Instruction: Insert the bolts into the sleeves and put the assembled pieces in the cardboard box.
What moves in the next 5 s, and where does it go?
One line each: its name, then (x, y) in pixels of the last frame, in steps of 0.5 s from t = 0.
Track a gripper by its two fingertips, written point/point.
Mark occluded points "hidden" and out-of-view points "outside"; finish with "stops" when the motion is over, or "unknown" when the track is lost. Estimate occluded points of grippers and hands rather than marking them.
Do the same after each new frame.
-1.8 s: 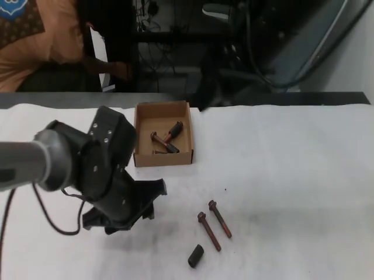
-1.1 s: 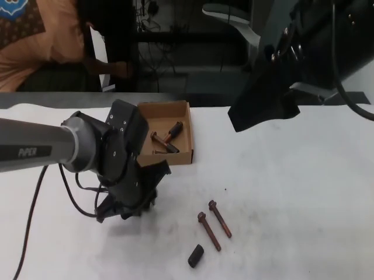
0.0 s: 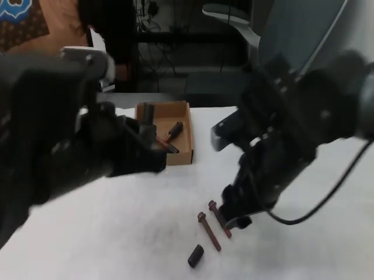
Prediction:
black sleeve: (148, 115) (142, 126) (145, 136) (146, 139) (144, 148) (142, 159) (136, 156) (128, 145) (125, 132) (131, 116) (138, 100)
rusty bolt: (220, 219) (220, 219) (220, 219) (219, 220) (191, 167) (155, 100) (135, 80) (125, 92) (122, 98) (129, 95) (137, 93)
left gripper: (140, 122)/(153, 127) (137, 135)/(149, 140) (139, 147)/(152, 152) (139, 149)/(151, 154) (138, 157)/(151, 163) (137, 167)/(149, 173) (131, 165)/(144, 171) (123, 155)/(137, 160) (121, 141)/(134, 146) (126, 124)/(139, 129) (132, 108)/(143, 112)
right gripper: (244, 226)/(228, 204) (221, 226)/(211, 210) (222, 206)/(212, 201) (219, 213)/(211, 211) (188, 162)/(182, 156) (149, 97)/(146, 85) (124, 82)/(125, 64) (109, 99)/(115, 77) (110, 123)/(124, 103) (134, 159)/(163, 149) (158, 194)/(202, 194)

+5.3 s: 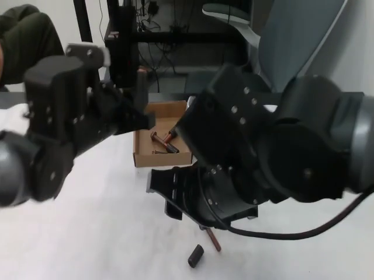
black sleeve: (141, 90) (158, 114) (158, 150) (158, 150) hidden hidden hidden hidden hidden hidden (158, 150)
rusty bolt: (141, 91) (158, 117) (162, 151) (162, 151) hidden hidden hidden hidden hidden hidden (162, 151)
black sleeve: (196, 256) (196, 256) hidden hidden hidden hidden hidden hidden hidden hidden (292, 93)
rusty bolt: (209, 232) hidden hidden hidden hidden (209, 232) (209, 232) (209, 232) (202, 172) (195, 113) (188, 54)
left gripper: (135, 97)/(146, 101) (151, 105)/(161, 110) (146, 91)/(160, 99) (150, 85)/(166, 98) (158, 103)/(174, 120) (167, 121)/(183, 142) (196, 172)/(218, 182) (187, 220)/(221, 209) (184, 163)/(212, 156) (181, 105)/(202, 103) (178, 47)/(193, 51)
right gripper: (172, 216)/(225, 222) (174, 242)/(221, 258) (180, 264)/(216, 277) (192, 252)/(206, 258) (211, 209)/(224, 213) (231, 165)/(241, 168) (289, 105)/(299, 105) (357, 66)/(362, 57) (333, 82)/(340, 71) (310, 97)/(318, 84) (286, 112)/(295, 97)

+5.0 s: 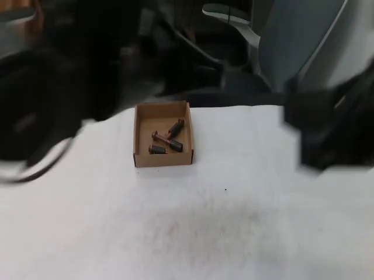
black sleeve: (292, 93) (214, 185) (201, 149) (199, 140) (199, 128) (200, 110) (202, 93) (191, 96) (177, 104) (165, 124) hidden
rusty bolt: (188, 54) (158, 78) (196, 89) (196, 88) (197, 88) (201, 92) (205, 95) (194, 101) (178, 107) (167, 126) hidden
left gripper: (178, 47)/(193, 51) (150, 52)/(166, 60) (189, 66)/(205, 73) (188, 64)/(204, 70) (187, 63)/(207, 71) (185, 66)/(216, 76) (184, 69)/(224, 82) (126, 104)/(156, 115) (55, 146)/(67, 155) (3, 140)/(12, 146) (0, 139)/(5, 144)
right gripper: (286, 112)/(295, 97) (209, 200)/(220, 186) (197, 165)/(207, 152) (195, 154)/(205, 140) (195, 141)/(204, 127) (197, 124)/(207, 110) (198, 108)/(209, 94) (188, 108)/(197, 97) (175, 112)/(181, 106) (162, 133)/(170, 127) (156, 125)/(168, 111)

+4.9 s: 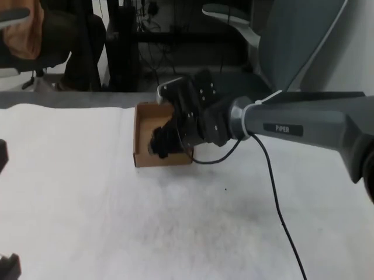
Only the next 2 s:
left gripper: (0, 139)/(5, 144) outside (25, 185)/(34, 189) (57, 226)/(65, 230) (66, 240)/(74, 243)
right gripper: (152, 145)/(165, 131) (171, 46)/(179, 34) outside (323, 174)/(332, 170) (329, 204)/(335, 199)

